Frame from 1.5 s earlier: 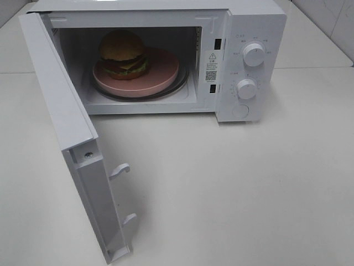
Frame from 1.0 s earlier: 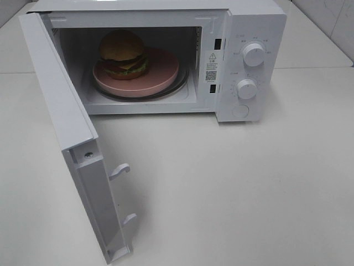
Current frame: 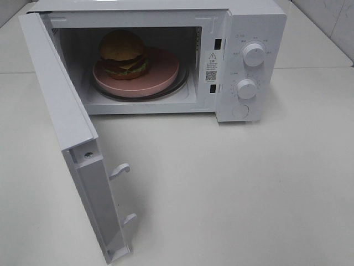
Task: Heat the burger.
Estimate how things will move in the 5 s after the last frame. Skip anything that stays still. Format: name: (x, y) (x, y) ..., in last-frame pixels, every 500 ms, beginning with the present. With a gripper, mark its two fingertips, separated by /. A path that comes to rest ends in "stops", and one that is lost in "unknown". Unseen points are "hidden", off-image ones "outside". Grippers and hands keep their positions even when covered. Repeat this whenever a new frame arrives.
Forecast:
white microwave door: (72, 130) (72, 130) (72, 130) (72, 130) (72, 130) (72, 130) (93, 114) (120, 95) (130, 76) (132, 71) (132, 70)
left gripper: outside outside outside outside outside (45, 107)/(44, 140) (62, 98)/(66, 127) (83, 87)/(93, 110) (105, 69)/(120, 91) (127, 66)/(142, 88) (149, 66)/(163, 90)

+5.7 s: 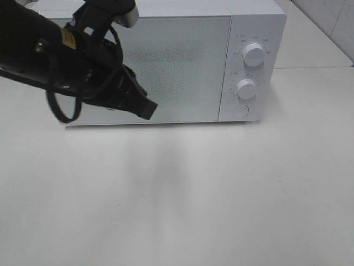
left gripper: (134, 76)/(155, 109) (76, 89)/(88, 122) outside outside outside outside outside outside outside outside outside

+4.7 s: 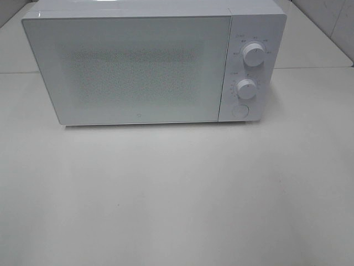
right gripper: outside outside (330, 68)/(353, 78) (293, 110)/(347, 100) (282, 111)/(332, 101) (273, 114)/(315, 110) (258, 106)/(298, 104) (255, 95)/(295, 92) (245, 94)/(283, 91) (234, 92)/(271, 90) (232, 90)/(268, 89)

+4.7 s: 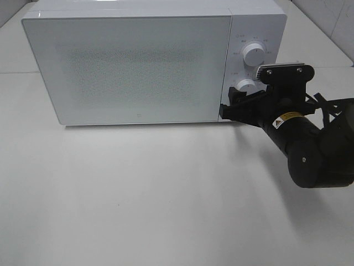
right gripper: (232, 91)/(268, 90) (232, 90)/(267, 89) (233, 89)/(266, 89) (231, 88)/(264, 87) (230, 88)/(263, 88) (229, 87)/(263, 87) (227, 85)/(262, 86) (229, 85)/(260, 86) (232, 85)/(258, 86) (236, 86)/(257, 87) (241, 83)/(251, 93)

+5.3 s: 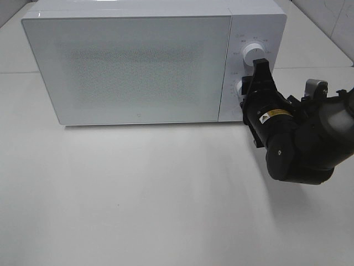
right gripper: (246, 80)/(246, 99) (247, 80)/(246, 99) (247, 76)/(246, 108) (239, 74)/(247, 109) (232, 72)/(247, 111) (233, 83)/(253, 110) (246, 114)/(265, 105) outside outside outside outside

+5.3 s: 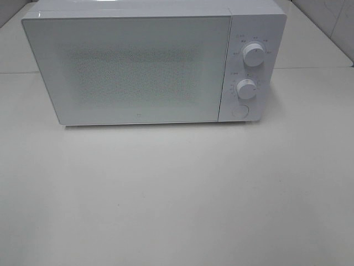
right gripper: outside outside outside outside outside outside (251, 103)/(251, 107) (244, 110)/(244, 114) (239, 112)/(239, 115) (236, 110)/(236, 114) (235, 109)/(235, 113)

